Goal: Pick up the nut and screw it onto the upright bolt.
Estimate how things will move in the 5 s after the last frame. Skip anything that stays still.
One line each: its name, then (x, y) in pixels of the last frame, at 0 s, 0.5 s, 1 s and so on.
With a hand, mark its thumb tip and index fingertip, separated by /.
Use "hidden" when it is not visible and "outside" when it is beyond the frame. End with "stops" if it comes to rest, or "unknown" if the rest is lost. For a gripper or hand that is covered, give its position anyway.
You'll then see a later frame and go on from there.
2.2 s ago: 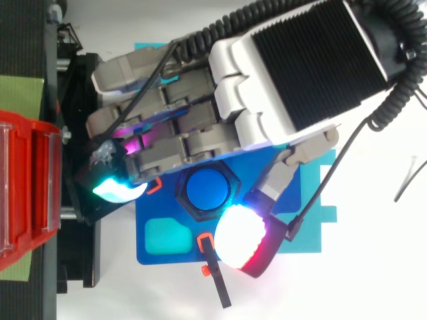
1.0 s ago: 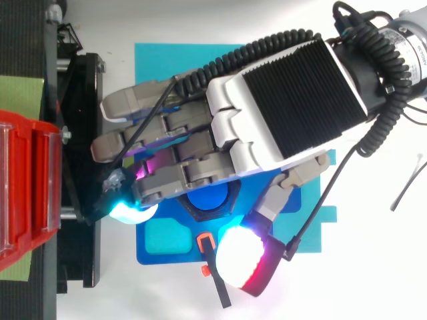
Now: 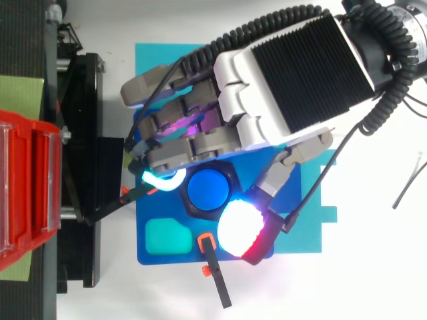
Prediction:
five-fingered robot hand: (233, 237)/(161, 176) (238, 215)/(174, 155) (243, 210)/(179, 149) (246, 214)/(180, 150) (248, 234)/(174, 169) (248, 238)/(171, 176) (248, 236)/(169, 178) (248, 235)/(167, 181) (254, 216)/(177, 161) (258, 207)/(185, 149) (262, 200)/(196, 144)

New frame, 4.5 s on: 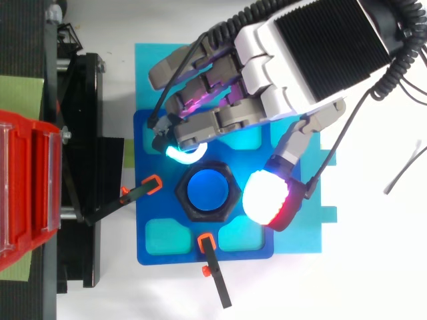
five-fingered robot hand: (258, 207)/(185, 149) (262, 200)/(196, 144) (265, 200)/(193, 141) (263, 221)/(172, 161) (257, 237)/(160, 183) (257, 235)/(162, 184) (258, 230)/(168, 179) (259, 224)/(175, 173) (262, 212)/(186, 159) (266, 200)/(196, 145) (270, 200)/(198, 140)

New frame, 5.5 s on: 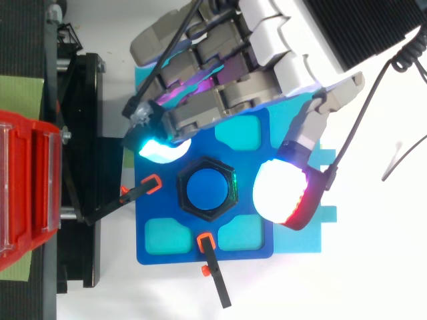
five-fingered robot hand: (272, 203)/(171, 143) (265, 213)/(167, 154) (257, 224)/(163, 165) (252, 230)/(163, 172) (257, 219)/(174, 162) (261, 209)/(186, 152) (267, 198)/(196, 140) (275, 188)/(202, 127) (267, 212)/(171, 152) (250, 249)/(154, 191) (251, 260)/(150, 204)

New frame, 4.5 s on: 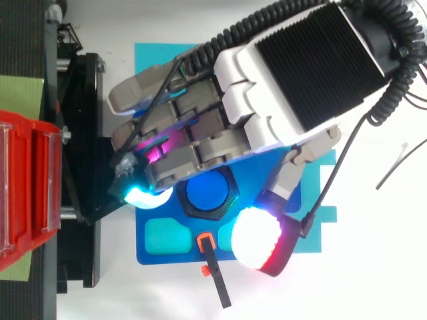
five-fingered robot hand: (250, 249)/(154, 191) (251, 260)/(150, 204) (248, 251)/(153, 197) (246, 242)/(157, 188) (246, 234)/(163, 179) (248, 225)/(171, 168) (250, 217)/(176, 160) (253, 208)/(185, 153) (260, 196)/(199, 144) (267, 190)/(201, 131) (263, 196)/(171, 134)

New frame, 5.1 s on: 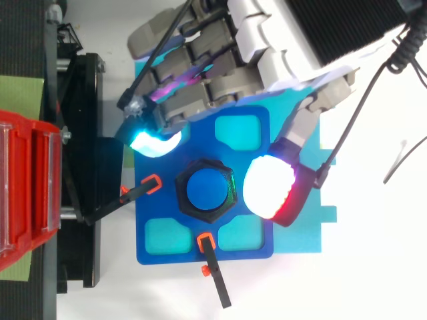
five-fingered robot hand: (262, 197)/(164, 136) (243, 231)/(142, 173) (244, 239)/(153, 182) (247, 243)/(160, 187) (247, 240)/(164, 183) (250, 234)/(167, 177) (253, 228)/(171, 170) (256, 221)/(177, 162) (260, 213)/(183, 154) (264, 205)/(189, 145) (266, 197)/(197, 140)

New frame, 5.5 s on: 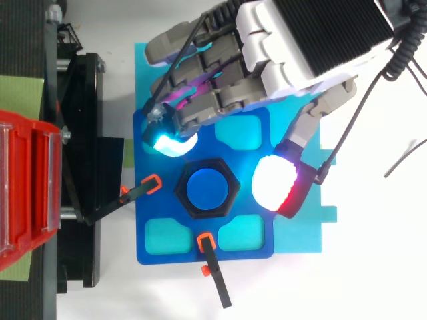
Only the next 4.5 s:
five-fingered robot hand: (268, 193)/(181, 137) (262, 214)/(167, 159) (259, 222)/(167, 166) (257, 223)/(171, 167) (259, 213)/(178, 155) (260, 206)/(187, 147) (261, 209)/(179, 152) (261, 211)/(170, 157) (259, 219)/(167, 165) (259, 220)/(171, 165)

